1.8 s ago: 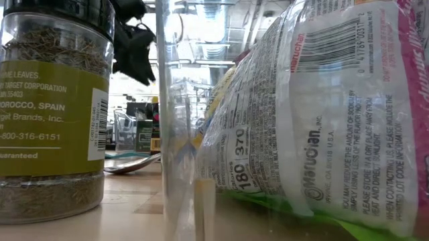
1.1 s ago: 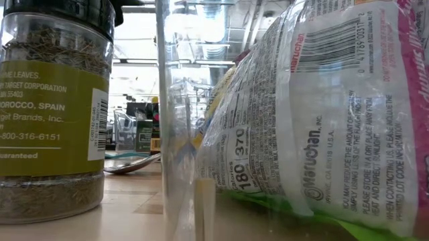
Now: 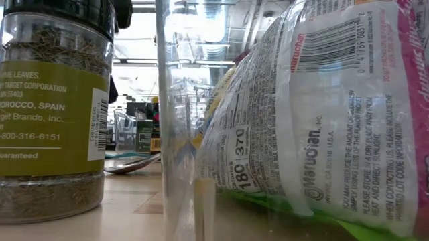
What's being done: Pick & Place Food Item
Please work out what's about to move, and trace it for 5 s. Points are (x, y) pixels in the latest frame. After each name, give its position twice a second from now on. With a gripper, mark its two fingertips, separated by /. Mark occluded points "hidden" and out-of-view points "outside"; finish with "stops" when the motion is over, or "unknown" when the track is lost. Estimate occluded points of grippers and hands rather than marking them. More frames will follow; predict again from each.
robot's left gripper: (115, 104)/(116, 101) (137, 106)/(140, 102) (178, 52)/(180, 49) (190, 45)/(190, 45) (177, 81)/(177, 81) (173, 90)/(173, 90) (172, 91)/(174, 90) (168, 95)/(180, 87) (169, 96)/(181, 87) (169, 100)/(181, 92) (164, 126)/(175, 120)

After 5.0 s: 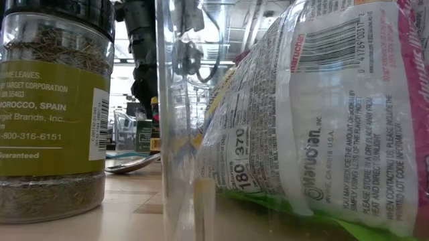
small dark bottle with yellow cap: (156, 125) (156, 125) (156, 125) (156, 125) (156, 108) (159, 47) (163, 32) (183, 60) (192, 106) (196, 131) (196, 133)
robot's left gripper: (164, 126)/(175, 120) (166, 129)/(177, 124) (168, 128)/(177, 125) (168, 128)/(177, 125) (169, 119)/(178, 114) (173, 49)/(182, 36) (163, 35)/(173, 23) (178, 68)/(188, 61) (184, 108)/(193, 104) (192, 119)/(200, 117) (194, 120)/(201, 119)

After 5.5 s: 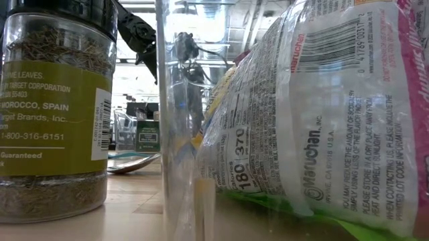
robot's left gripper: (193, 120)/(202, 119) (195, 95)/(204, 91) (189, 30)/(194, 14) (189, 4)/outside outside outside (103, 24)/outside (81, 131)/(77, 129) (47, 144)/(22, 139) (28, 167)/(1, 170) (27, 171)/outside

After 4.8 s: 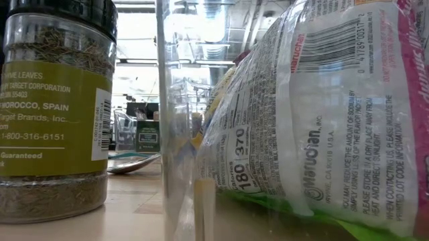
robot's left gripper: (30, 169)/(3, 172) (32, 168)/outside (34, 167)/(4, 169) (29, 174)/outside (19, 184)/outside (15, 186)/outside (11, 187)/(5, 188) (11, 187)/(7, 188) (36, 132)/(36, 132) (64, 111)/(64, 111) (72, 47)/(72, 47)

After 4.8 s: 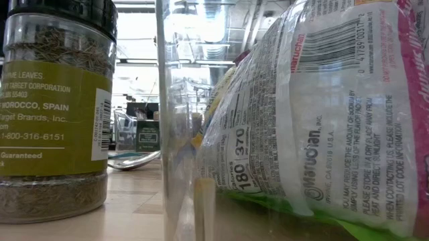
robot's left gripper: (50, 92)/(50, 92) (67, 62)/(67, 62) (43, 136)/(43, 136) (22, 159)/(22, 159) (29, 161)/(29, 160) (25, 178)/(23, 178) (23, 179)/(21, 181) (25, 179)/(22, 181) (22, 184)/(21, 185) (26, 184)/(25, 185) (33, 173)/(32, 173)

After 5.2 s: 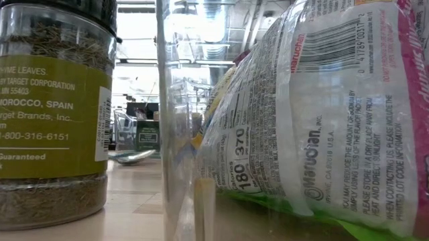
metal spoon: (125, 159) (122, 157) (122, 157) (122, 157) (122, 157) (122, 157) (122, 157) (124, 157) (126, 150) (127, 139) (129, 129)
robot's left gripper: (49, 146)/(48, 146) (67, 133)/(67, 133) (92, 130)/(92, 130) (93, 147)/(93, 147) (87, 150)/(98, 147) (94, 157)/(104, 155) (88, 174)/(97, 174) (81, 175)/(84, 176) (78, 176)/(80, 176) (81, 176)/(82, 176) (104, 125)/(104, 125)

